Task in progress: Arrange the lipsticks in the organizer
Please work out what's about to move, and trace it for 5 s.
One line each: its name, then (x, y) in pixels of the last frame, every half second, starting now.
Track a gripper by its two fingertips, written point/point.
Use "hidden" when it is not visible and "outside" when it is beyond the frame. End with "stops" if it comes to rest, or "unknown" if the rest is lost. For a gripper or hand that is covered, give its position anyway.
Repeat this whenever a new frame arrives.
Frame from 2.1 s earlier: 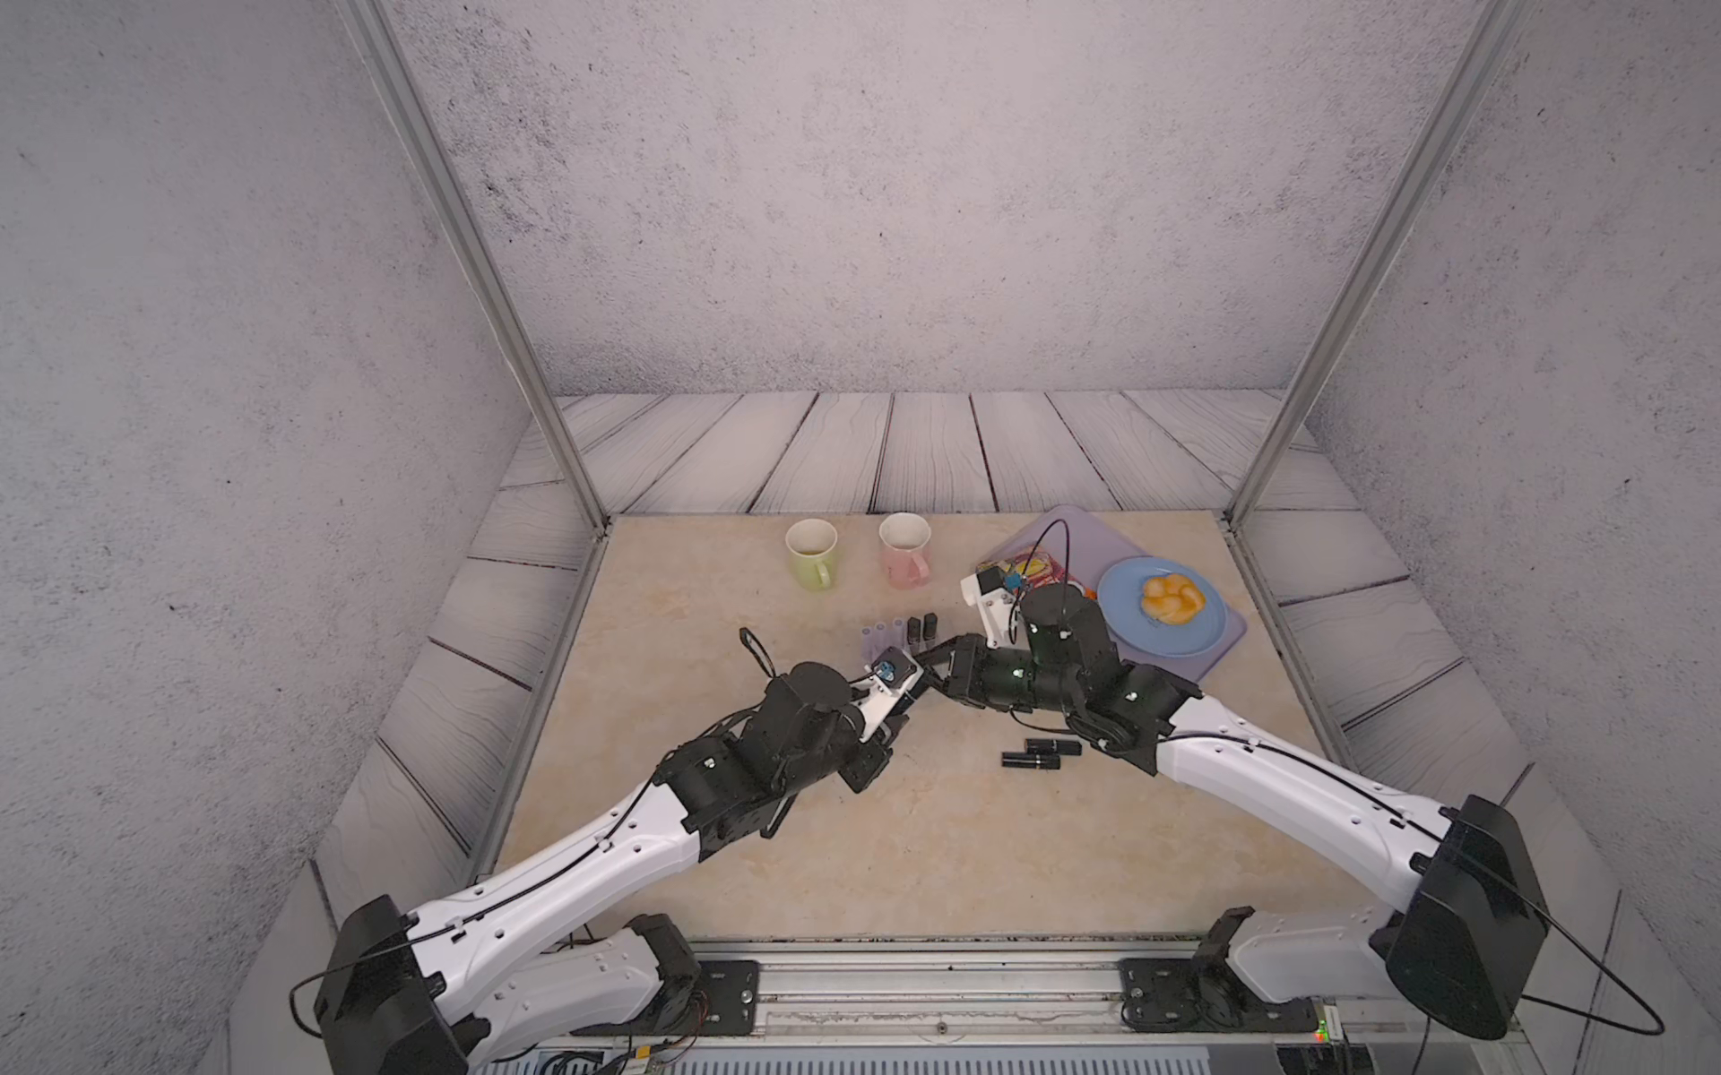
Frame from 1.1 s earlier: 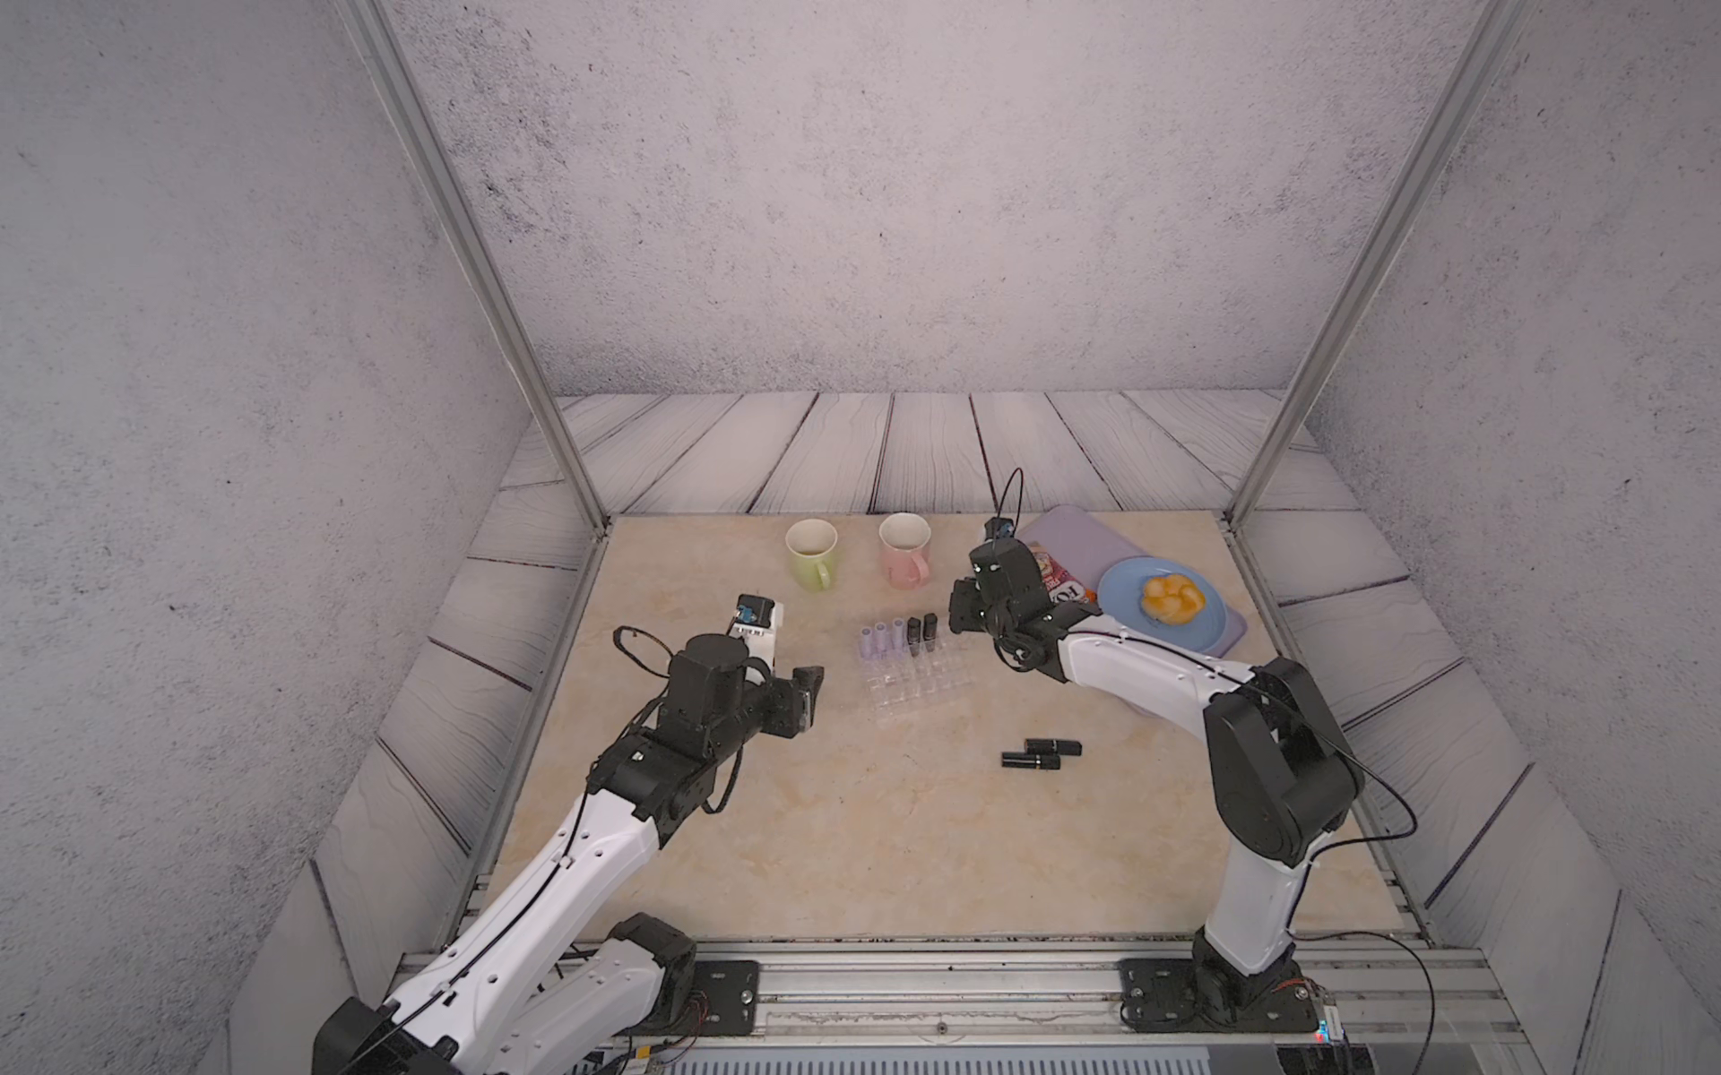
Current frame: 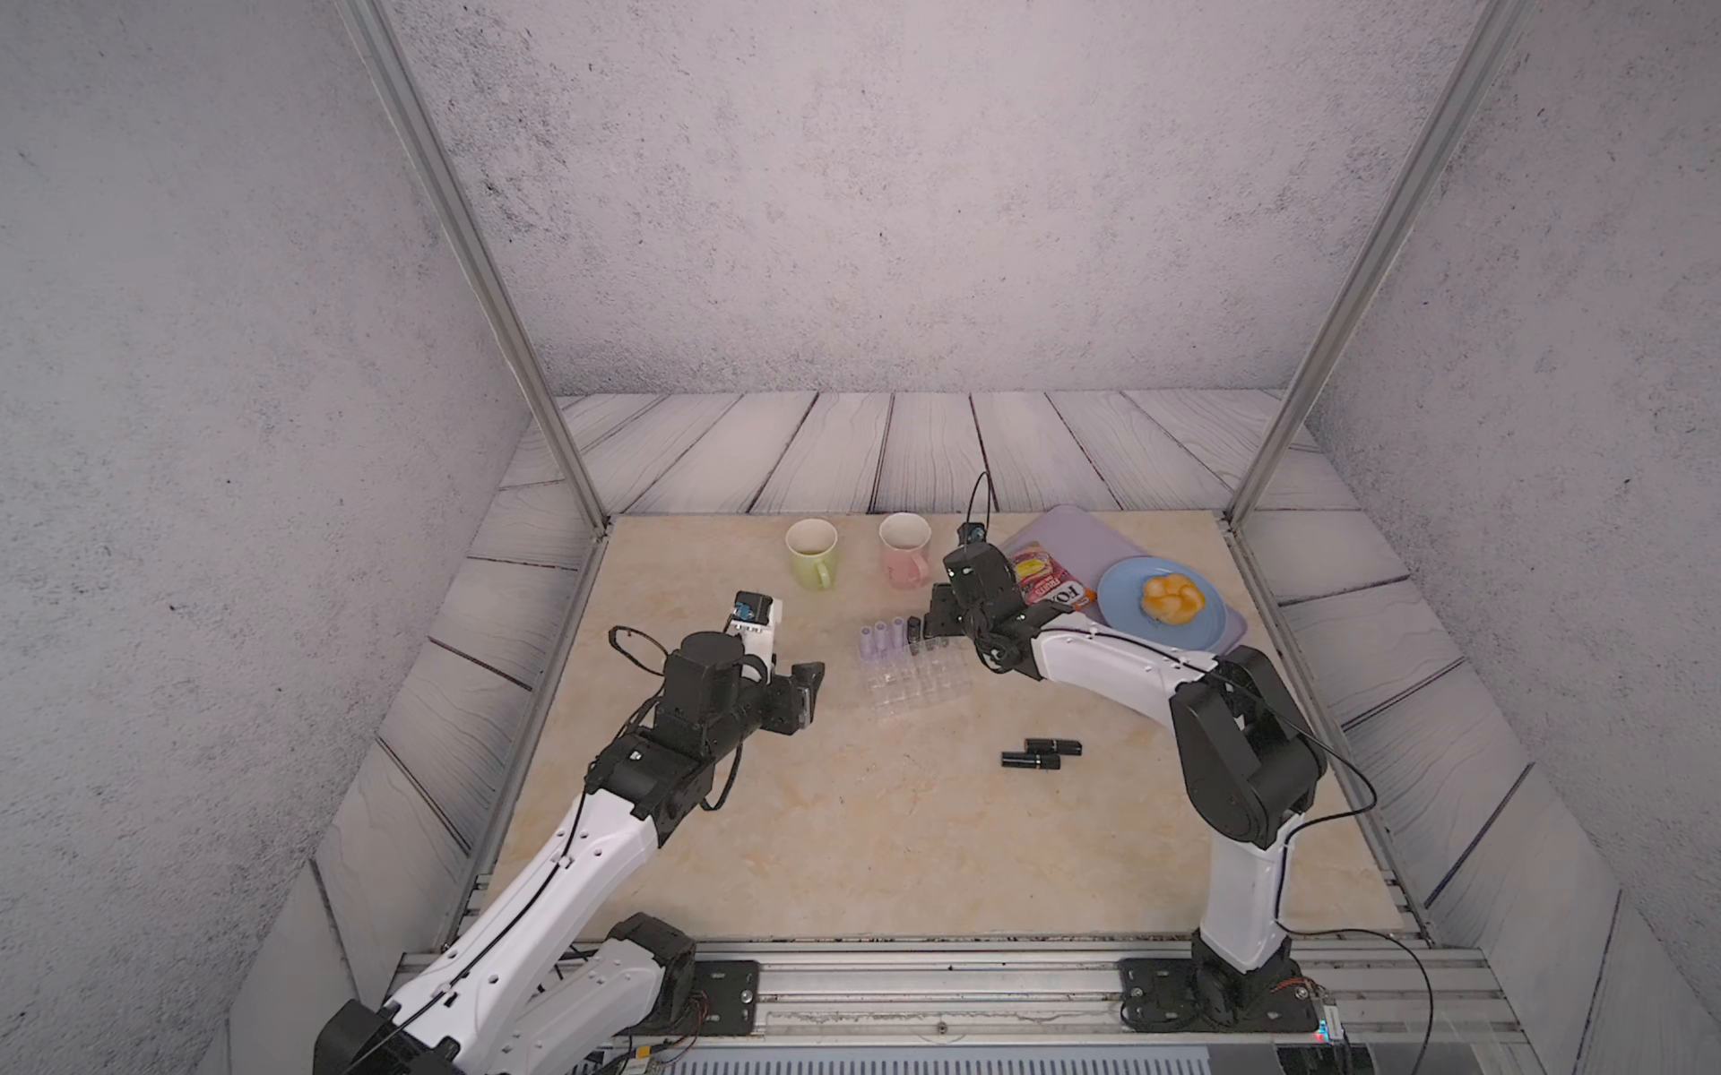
black lipstick: (1054, 747) (1054, 747) (1054, 747) (1054, 747) (1052, 744) (1047, 736) (1040, 722) (1032, 707) (1010, 700) (966, 703) (923, 706)
black lipstick: (1030, 761) (1030, 761) (1030, 761) (1030, 761) (1030, 761) (1030, 762) (1031, 770) (1032, 777) (1033, 786) (1033, 795) (1033, 804)
robot's left gripper: (775, 660)/(821, 668) (769, 667)/(816, 669) (831, 715)/(873, 719) (840, 725)/(881, 730) (836, 725)/(877, 731) (836, 725)/(876, 731) (835, 725)/(876, 731) (835, 725)/(876, 731) (851, 726)/(893, 733) (907, 745)/(933, 755) (925, 734)/(939, 742)
robot's right gripper: (935, 596)/(962, 596) (997, 632)/(1031, 636) (1060, 735)/(1097, 742) (1057, 745)/(1093, 770) (1041, 736)/(1076, 766) (1039, 720)/(1071, 748) (1048, 721)/(1074, 741) (1042, 706)/(1051, 714) (1005, 654)/(1014, 660) (935, 689)/(941, 685) (916, 687)/(919, 683)

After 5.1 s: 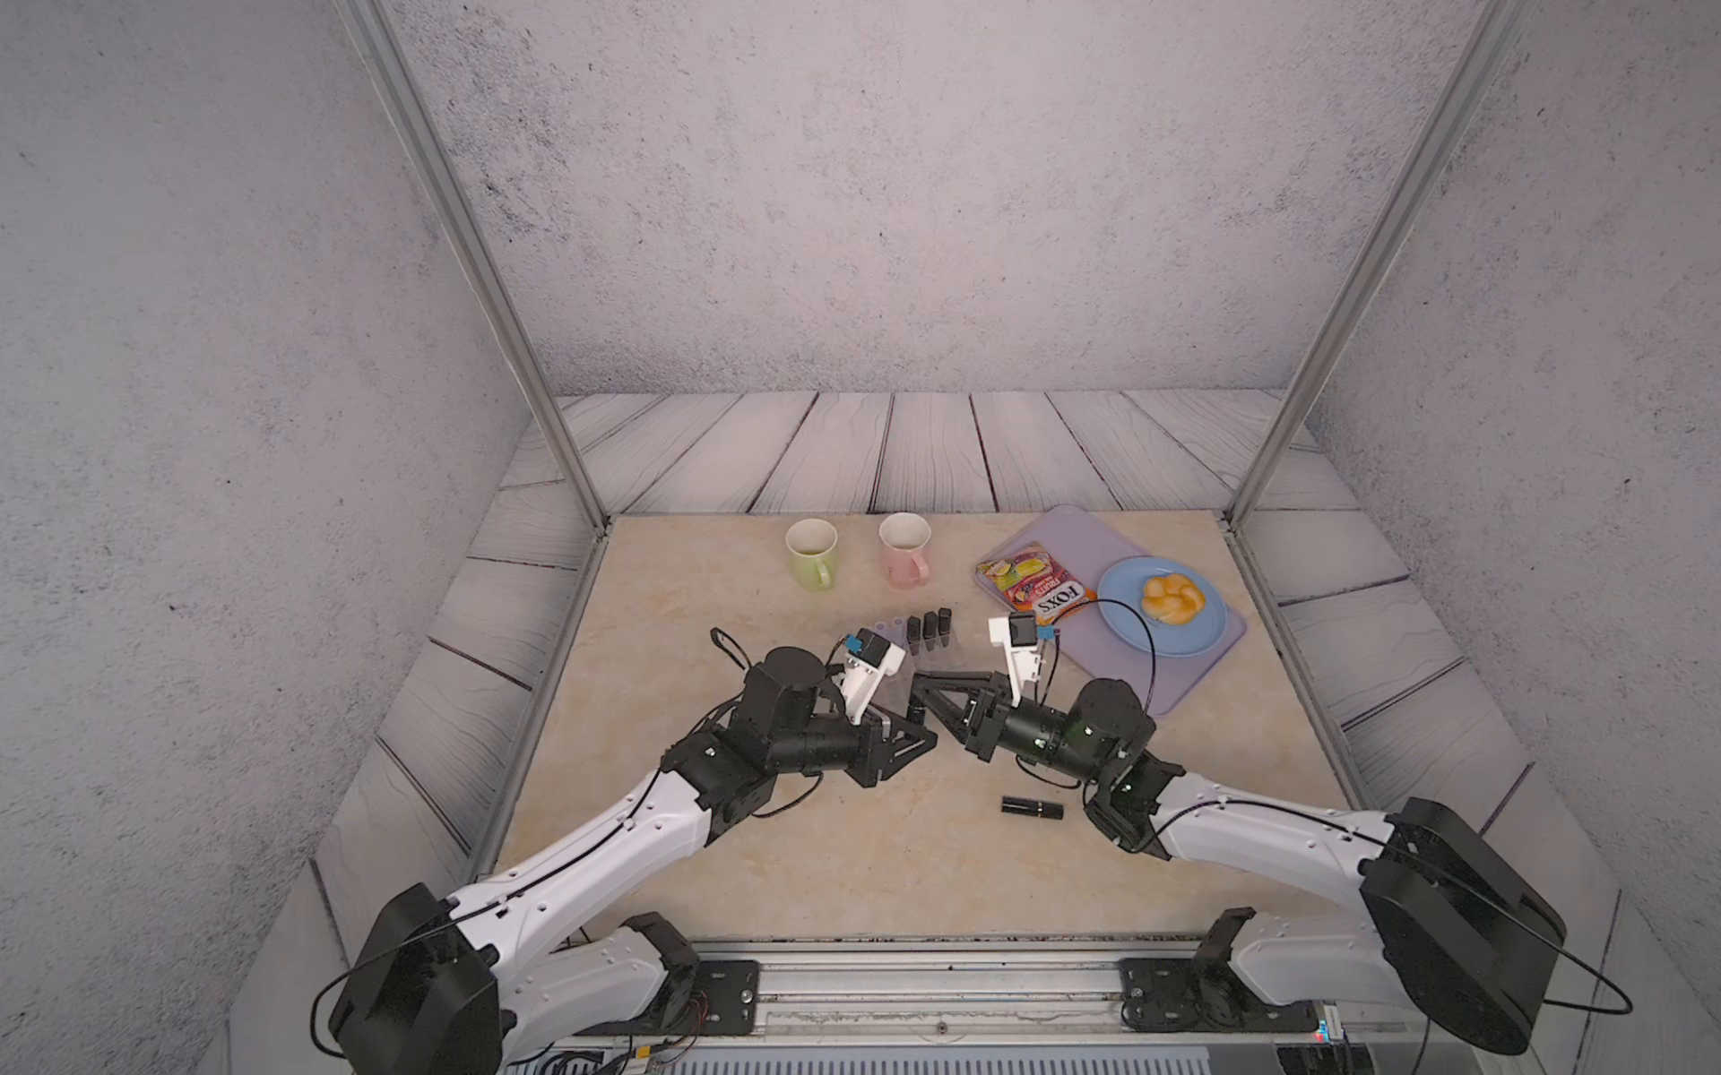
black lipstick: (914, 707) (893, 696) (893, 699) (893, 700) (905, 682) (922, 653) hidden hidden hidden hidden (871, 661)
robot's left gripper: (925, 732)/(934, 737) (883, 720)/(894, 730) (882, 723)/(893, 733) (883, 726)/(894, 736) (833, 681)/(888, 712) (734, 675)/(799, 676) (727, 686)/(791, 682) (729, 685)/(791, 680) (730, 685)/(792, 680) (730, 685)/(791, 680) (709, 689)/(779, 679)
robot's right gripper: (914, 687)/(917, 683) (930, 644)/(939, 651) (909, 692)/(923, 699) (894, 684)/(903, 692) (916, 657)/(922, 662) (907, 638)/(918, 638) (881, 638)/(893, 635) (866, 641)/(877, 638) (864, 642)/(875, 639) (857, 653)/(883, 644) (903, 651)/(938, 644)

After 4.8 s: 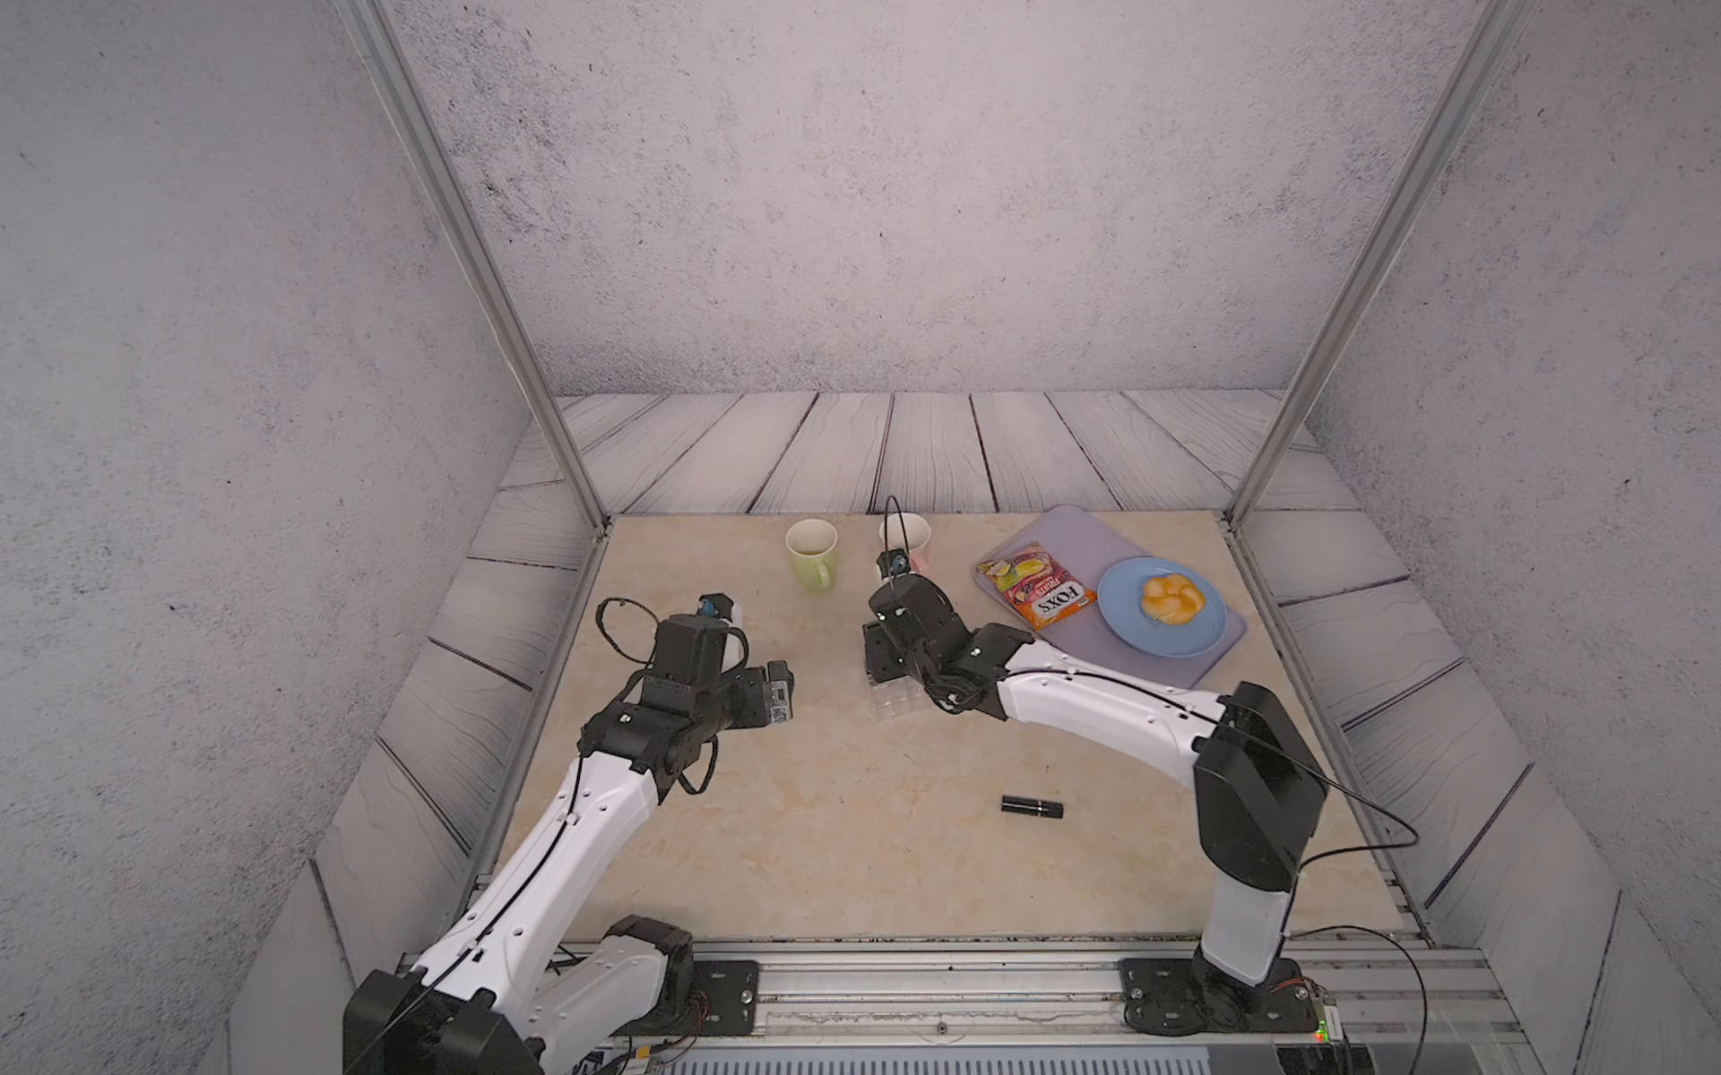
black lipstick: (1033, 806) (1033, 806) (1033, 806) (1031, 809) (1020, 818) (998, 799) (972, 761) (946, 723) (935, 713) (918, 705) (904, 705)
robot's left gripper: (725, 685)/(790, 680) (723, 695)/(787, 683) (811, 738)/(868, 739) (823, 749)/(880, 751) (825, 748)/(881, 749) (824, 747)/(880, 749) (838, 758)/(887, 760) (927, 763)/(959, 771) (944, 741)/(957, 745) (910, 725)/(922, 733) (891, 728)/(903, 738)
robot's right gripper: (867, 635)/(899, 627) (995, 748)/(1031, 744) (1018, 792)/(1058, 794) (1018, 804)/(1058, 805) (1021, 819)/(1060, 819) (995, 809)/(1018, 804) (984, 770)/(995, 768) (938, 692)/(946, 690) (931, 689)/(937, 688) (931, 675)/(950, 680) (913, 694)/(928, 699)

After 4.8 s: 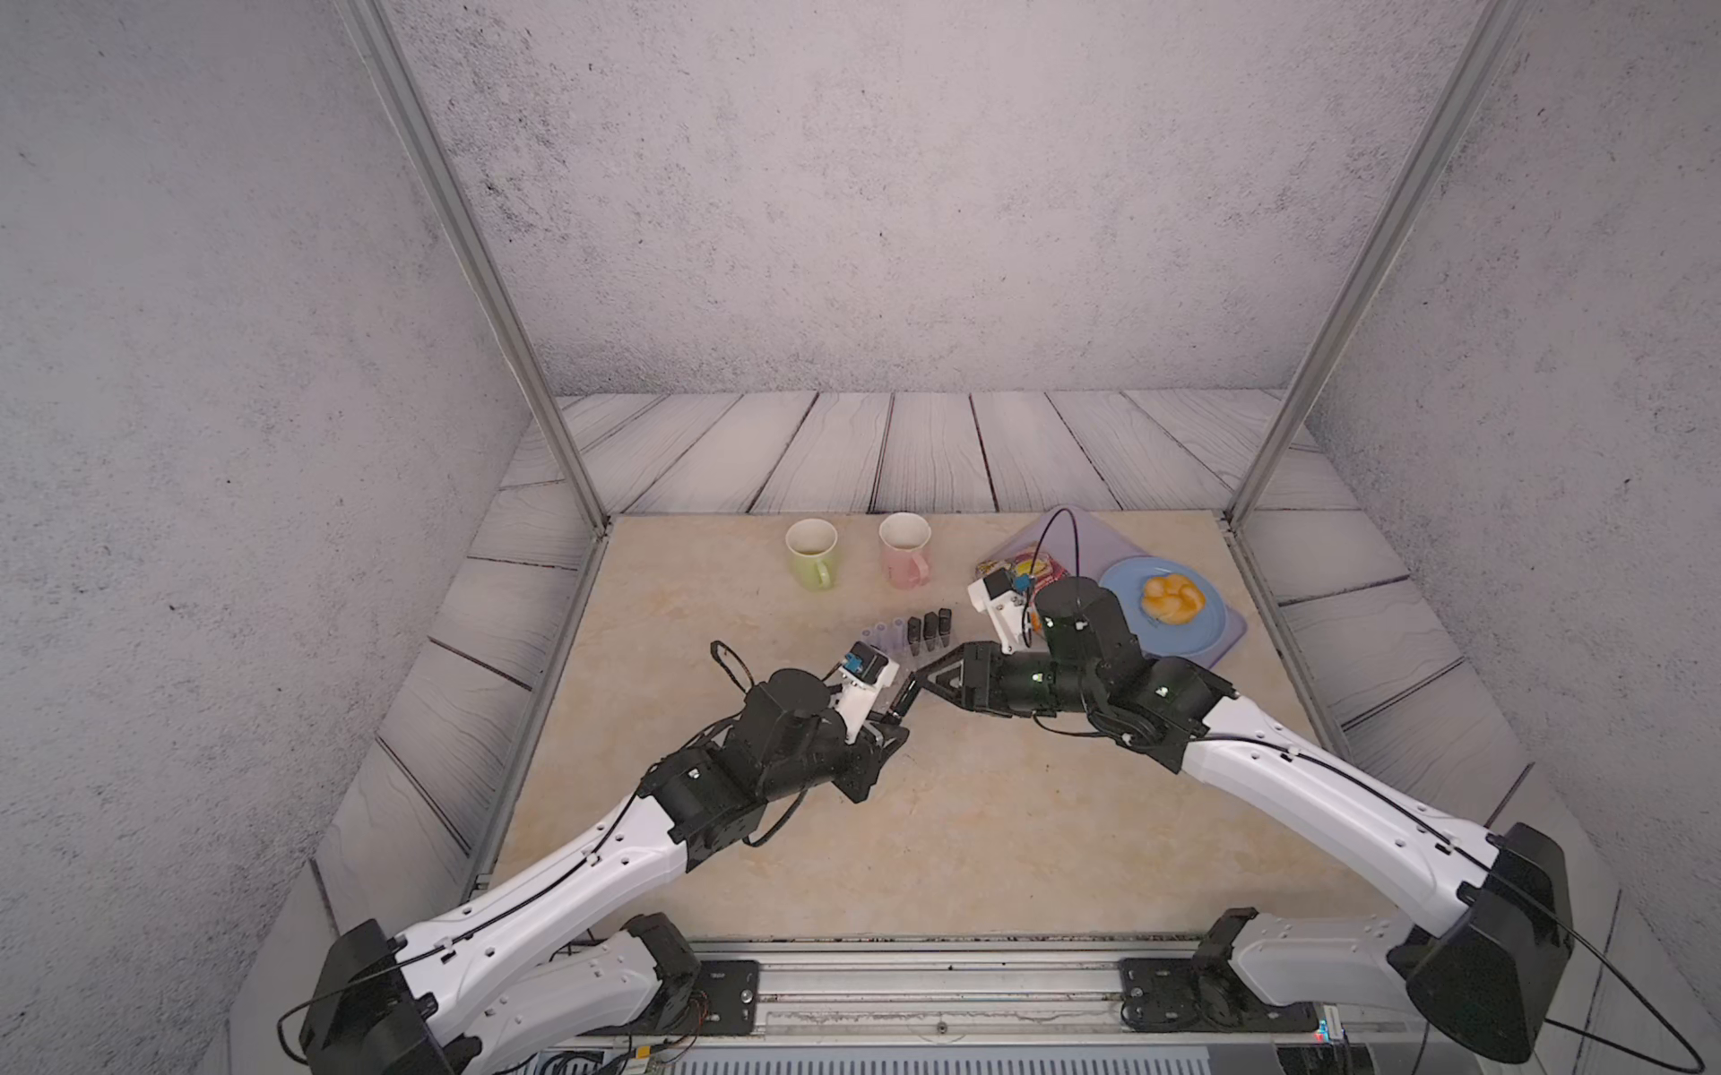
black lipstick: (904, 701) (904, 709) (914, 691) hidden hidden hidden hidden (887, 658) stops
robot's left gripper: (894, 725)/(906, 734) (894, 733)/(906, 743) (855, 699)/(916, 741) (736, 691)/(807, 685) (731, 706)/(798, 695) (734, 706)/(800, 695) (736, 705)/(800, 694) (662, 658)/(734, 635) (596, 666)/(666, 634) (603, 703)/(672, 676) (611, 652)/(678, 633)
robot's right gripper: (917, 677)/(937, 683) (900, 695)/(914, 704) (923, 664)/(930, 671) (920, 639)/(932, 639) (889, 631)/(900, 628) (886, 637)/(896, 635) (876, 641)/(904, 635) (970, 608)/(1018, 601) (1170, 654)/(1239, 660) (1150, 665)/(1223, 678) (1136, 663)/(1206, 673)

